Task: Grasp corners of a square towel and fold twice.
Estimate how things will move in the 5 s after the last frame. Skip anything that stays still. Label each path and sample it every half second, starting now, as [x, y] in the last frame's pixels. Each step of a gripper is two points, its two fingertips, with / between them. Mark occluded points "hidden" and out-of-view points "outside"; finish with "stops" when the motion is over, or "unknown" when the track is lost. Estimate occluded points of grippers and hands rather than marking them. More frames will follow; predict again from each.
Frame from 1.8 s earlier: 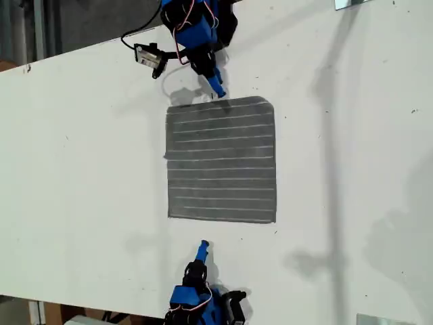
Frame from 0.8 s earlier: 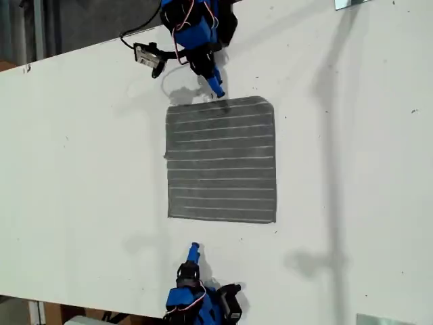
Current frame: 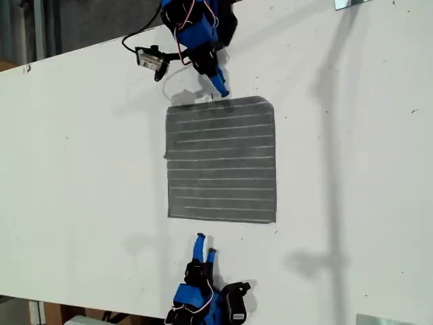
robot's left gripper: [214, 247]/[208, 235] [207, 250]/[204, 240] [205, 252]/[202, 243] [204, 252]/[201, 242] [205, 252]/[202, 242] [219, 257]/[218, 245] [259, 229]/[263, 214] [271, 217]/[276, 204] [276, 212]/[276, 211] [270, 223]/[270, 223] [264, 223]/[264, 222]
robot's right gripper: [222, 88]/[221, 78] [237, 114]/[226, 98] [244, 103]/[234, 85] [252, 94]/[242, 76] [263, 104]/[257, 94] [262, 111]/[262, 110] [262, 110]/[262, 110] [263, 111]/[263, 111] [264, 111]/[264, 111] [265, 111]/[265, 110] [261, 109]/[261, 109]

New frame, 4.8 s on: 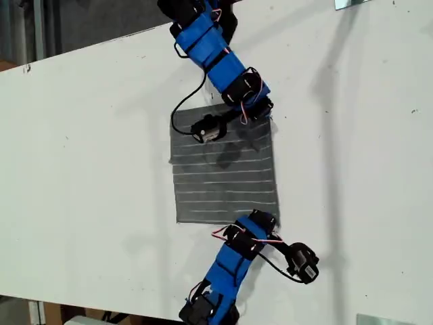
gray striped towel: [225, 165] [219, 165] [215, 165] [203, 167] [194, 166] [190, 165] [191, 165] [191, 165] [191, 166] [191, 167] [191, 160]
robot's left gripper: [270, 221]/[270, 221] [255, 220]/[255, 220] [241, 218]/[242, 217] [215, 225]/[215, 225] [184, 225]/[184, 225] [176, 215]/[177, 215] [189, 216]/[189, 216] [196, 219]/[196, 219] [192, 223]/[193, 222] [184, 232]/[185, 219] [191, 239]/[190, 227]
robot's right gripper: [264, 108]/[264, 108] [255, 109]/[255, 109] [244, 114]/[244, 114] [221, 117]/[221, 117] [188, 118]/[188, 117] [175, 117]/[175, 117] [187, 115]/[187, 115] [197, 110]/[197, 110] [199, 110]/[199, 109] [194, 109]/[189, 91] [196, 113]/[192, 100]

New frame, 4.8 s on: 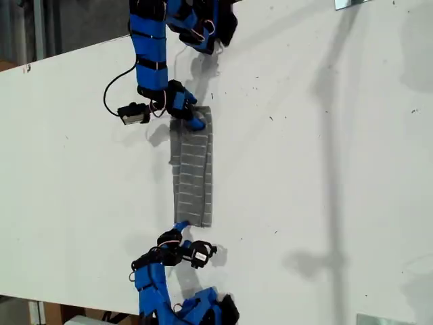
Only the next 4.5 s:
gray striped towel: [191, 167] [191, 149] [190, 132] [188, 138] [187, 148] [186, 154] stops
robot's left gripper: [189, 239]/[188, 226] [192, 240]/[191, 227] [192, 240]/[191, 228] [193, 240]/[191, 228] [193, 241]/[191, 228] [193, 241]/[191, 228] [193, 241]/[192, 229] [193, 242]/[192, 230] [207, 249]/[203, 240] [215, 249]/[214, 243]
robot's right gripper: [195, 108]/[189, 88] [196, 110]/[196, 109] [196, 84]/[196, 84] [183, 99]/[183, 98] [176, 151]/[175, 150] [176, 164]/[175, 164] [170, 150]/[166, 133] [200, 111]/[200, 93] [213, 109]/[216, 95] [221, 90]/[224, 78]

